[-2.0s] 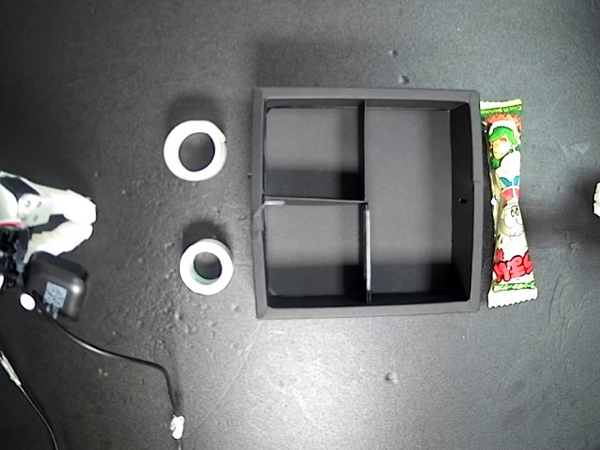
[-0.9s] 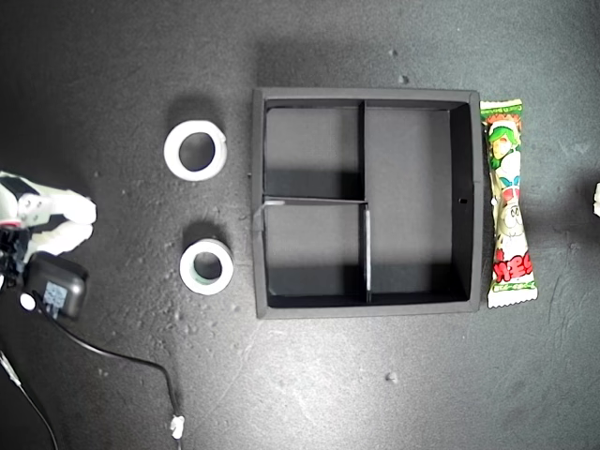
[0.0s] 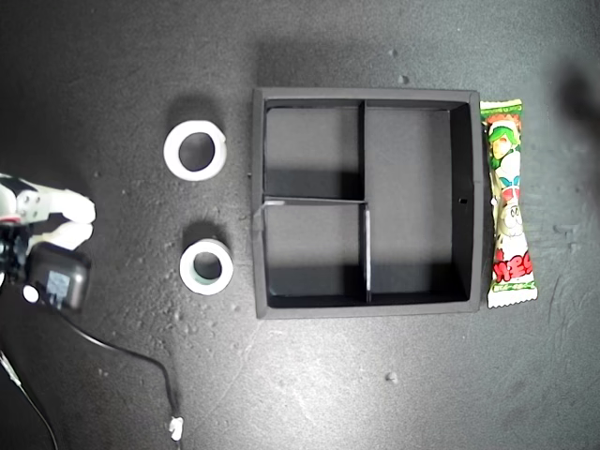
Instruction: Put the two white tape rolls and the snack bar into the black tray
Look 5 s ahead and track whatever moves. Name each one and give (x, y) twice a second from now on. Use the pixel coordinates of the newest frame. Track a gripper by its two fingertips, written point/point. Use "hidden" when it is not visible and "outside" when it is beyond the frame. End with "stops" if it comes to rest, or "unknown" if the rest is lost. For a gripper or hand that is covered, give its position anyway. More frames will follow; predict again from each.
larger white tape roll: (195, 150) (195, 150) (195, 150) (195, 150) (195, 150) (195, 150) (192, 150) (202, 151) (240, 157) (277, 163) (290, 153)
green wrapped snack bar: (509, 203) (509, 203) (509, 203) (509, 203) (509, 203) (509, 203) (509, 203) (518, 203) (541, 201) (564, 200) (486, 176)
robot's left gripper: (76, 226)/(76, 226) (93, 211)/(92, 184) (146, 223)/(149, 198) (153, 232)/(164, 204) (170, 208)/(183, 182) (175, 189)/(188, 163) (180, 180)/(186, 166) (177, 172)/(179, 169) (223, 188)/(224, 186) (267, 183)/(269, 180) (275, 167)/(276, 164)
robot's right gripper: outside outside outside outside outside (564, 250)/(553, 235) (556, 242)/(540, 222) (515, 216)/(494, 188) (510, 197)/(503, 186) (566, 192)/(564, 190) (485, 159)/(484, 155)

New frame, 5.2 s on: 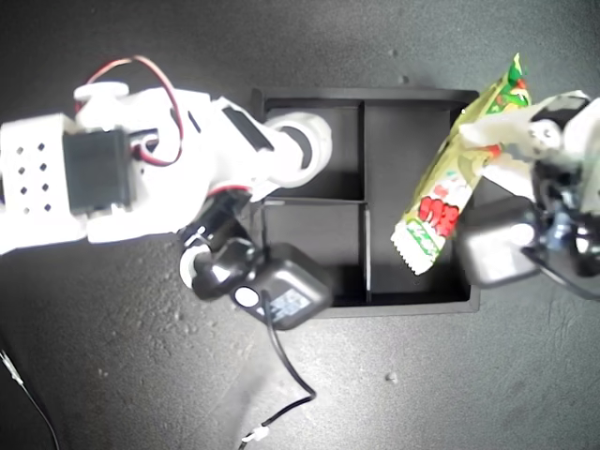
larger white tape roll: (294, 150) (308, 162) (303, 164) (313, 166) (320, 167) stops
smaller white tape roll: (206, 266) (206, 266) (206, 266) (206, 266) (206, 266) (206, 266) (206, 266) (205, 266) (196, 269) (231, 272) (301, 270)
green wrapped snack bar: (460, 168) (443, 192) (441, 212) (433, 203) (426, 182) (396, 181) (385, 185) stops
robot's left gripper: (279, 168)/(281, 166) (293, 180)/(295, 177) (286, 181)/(288, 179) (292, 180)/(294, 178) (281, 189)/(298, 171) (191, 301)/(206, 276) (189, 310)/(202, 287) (194, 305)/(207, 283) (185, 291)/(187, 288) (224, 282)/(227, 279) (286, 287)/(294, 278)
robot's right gripper: (462, 153)/(461, 150) (440, 180)/(440, 177) (444, 201)/(445, 198) (438, 191)/(436, 190) (417, 178)/(415, 177) (434, 146)/(416, 133) (497, 149)/(497, 148) (570, 193)/(570, 193) (558, 198)/(558, 198) (549, 193)/(549, 193) (548, 197)/(548, 197)

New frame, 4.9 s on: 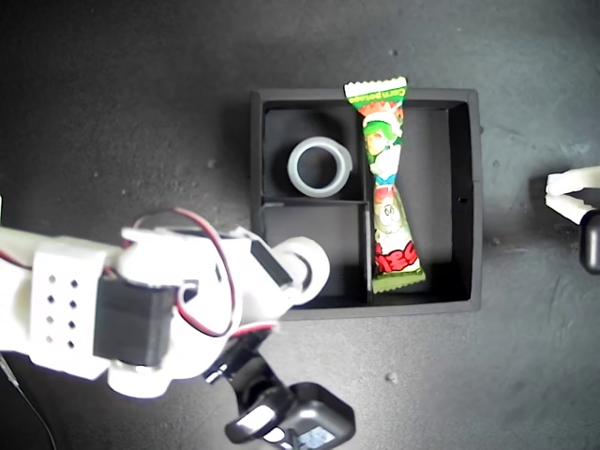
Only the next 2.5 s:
smaller white tape roll: (298, 270) (320, 273) stops
robot's left gripper: (283, 287)/(286, 284) (246, 292)/(254, 283) (90, 222)/(90, 222) (86, 223)/(86, 222) (80, 221)/(80, 221) unknown
robot's right gripper: (548, 197)/(548, 197) (555, 197)/(555, 197) (563, 194)/(563, 194) (587, 209)/(587, 208) outside unknown

